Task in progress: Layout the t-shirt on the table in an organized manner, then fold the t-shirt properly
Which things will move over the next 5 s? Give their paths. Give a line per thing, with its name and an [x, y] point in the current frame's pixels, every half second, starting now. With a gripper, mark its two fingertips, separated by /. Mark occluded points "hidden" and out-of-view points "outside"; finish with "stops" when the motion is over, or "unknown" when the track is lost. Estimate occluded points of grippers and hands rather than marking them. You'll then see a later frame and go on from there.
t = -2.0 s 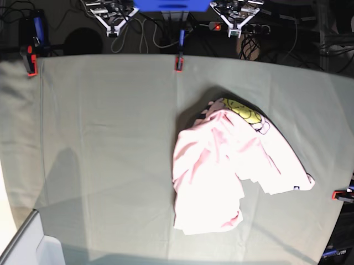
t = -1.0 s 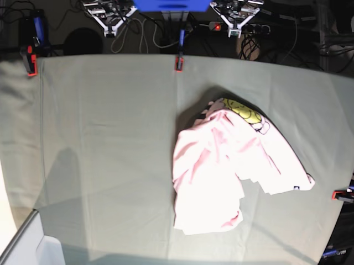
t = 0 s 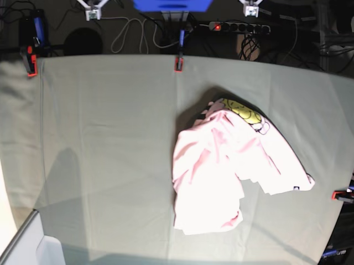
pink t-shirt: [231, 165] [231, 165] [231, 165] [231, 165] [231, 165] [232, 165] [237, 167] [243, 167] [244, 161] [244, 158] [244, 158]
robot's left gripper: outside [259, 42]/[258, 42] [284, 109]/[283, 109] [284, 157]/[262, 163] [273, 152]/[254, 161] [258, 161]/[258, 161] [280, 189]/[280, 190] outside outside outside/[353, 109] [330, 117]/[320, 132]
robot's right gripper: [100, 3]/[99, 3] [85, 45]/[84, 45] [96, 79]/[91, 80] [99, 79]/[80, 81] [95, 76]/[76, 78] [95, 75]/[76, 78] [95, 74]/[76, 76] [90, 82]/[71, 84] [123, 96]/[98, 101] [140, 97]/[115, 105] [133, 92]/[109, 100]

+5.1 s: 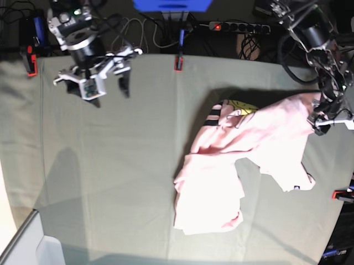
pink t-shirt: [244, 158] [245, 158] [247, 158] [256, 153] [271, 142] [283, 132] [284, 131] [284, 130] [284, 130] [284, 128] [273, 113]
robot's left gripper: [328, 117]/[318, 131] [331, 119]/[322, 132] [330, 124]/[330, 124] outside outside outside outside outside outside outside outside
robot's right gripper: [126, 94]/[101, 102] [119, 97]/[95, 104] [123, 106]/[98, 114] [174, 125]/[151, 137] [211, 149]/[191, 165] [230, 131]/[211, 147] [240, 137]/[222, 152] [247, 149]/[229, 165] [253, 125]/[237, 142] [237, 122]/[236, 124] [201, 110]/[199, 111]

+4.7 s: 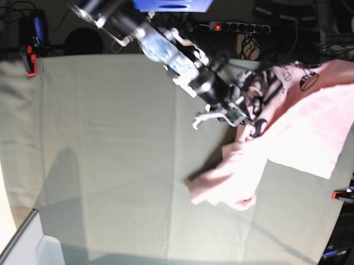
pink t-shirt: [284, 125] [265, 105] [265, 103] [265, 103] [265, 103] [261, 108] [253, 115] [250, 116] stops
robot's left gripper: outside outside outside outside outside outside outside [337, 135]/[329, 145] [314, 132]/[305, 140] [312, 129]/[309, 132] [321, 130]/[321, 130]
robot's right gripper: [244, 121]/[242, 123] [190, 94]/[188, 95] [210, 100]/[186, 116] [230, 96]/[211, 115] [227, 117]/[210, 134] [200, 125]/[199, 126] [167, 154]/[166, 155] [167, 134]/[165, 135] [164, 130]/[163, 130] stops

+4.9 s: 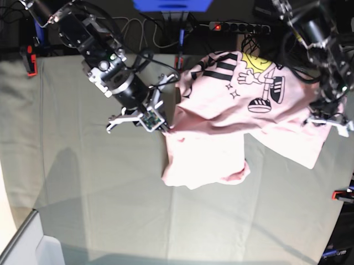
robot's left gripper: [315, 123]/[315, 123] [321, 126]/[314, 132] [323, 127]/[310, 139] [319, 129]/[305, 139] [311, 130]/[311, 130] [323, 137]/[322, 137] [341, 132]/[340, 132] outside outside outside outside
robot's right gripper: [163, 129]/[162, 130] [163, 129]/[162, 130] [163, 129]/[162, 130] [163, 129]/[162, 130] [163, 129]/[162, 130] [163, 129]/[162, 130] [155, 134]/[154, 134] [133, 156]/[132, 157] [143, 141]/[141, 142] [183, 124]/[167, 138] [181, 120]/[166, 133]

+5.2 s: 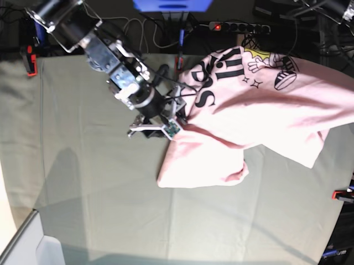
pink t-shirt: [256, 112] [253, 119] [213, 198] [189, 226] [171, 238] [169, 219] [181, 174] [181, 167] stops
robot's left gripper: outside outside outside outside outside [336, 201]/[335, 202] [330, 120]/[330, 121] [315, 109]/[314, 110] [318, 111]/[317, 112] [318, 112]/[317, 112] [318, 116]/[318, 116]
robot's right gripper: [180, 123]/[166, 134] [136, 175]/[134, 176] outside outside outside [37, 170]/[35, 170] [97, 97]/[96, 97] [111, 58]/[104, 61] [85, 110]/[65, 115] [82, 124]/[66, 126] [92, 109]/[92, 109]

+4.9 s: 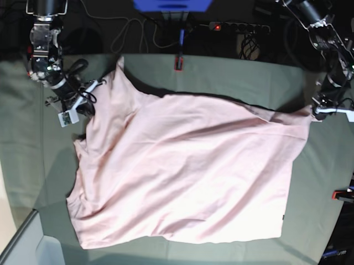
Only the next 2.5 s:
pink t-shirt: [182, 166] [182, 166] [182, 166] [179, 162] [174, 158] [169, 155]
robot's left gripper: [318, 116]/[318, 117] [319, 118]/[318, 119] [319, 118]/[318, 119] [318, 117]/[318, 118] [314, 117]/[314, 117] [308, 110]/[308, 110]
robot's right gripper: [93, 110]/[92, 110] [98, 103]/[79, 109] [102, 106]/[84, 111] [80, 97]/[79, 98] [67, 82]/[65, 82] [63, 70]/[62, 71]

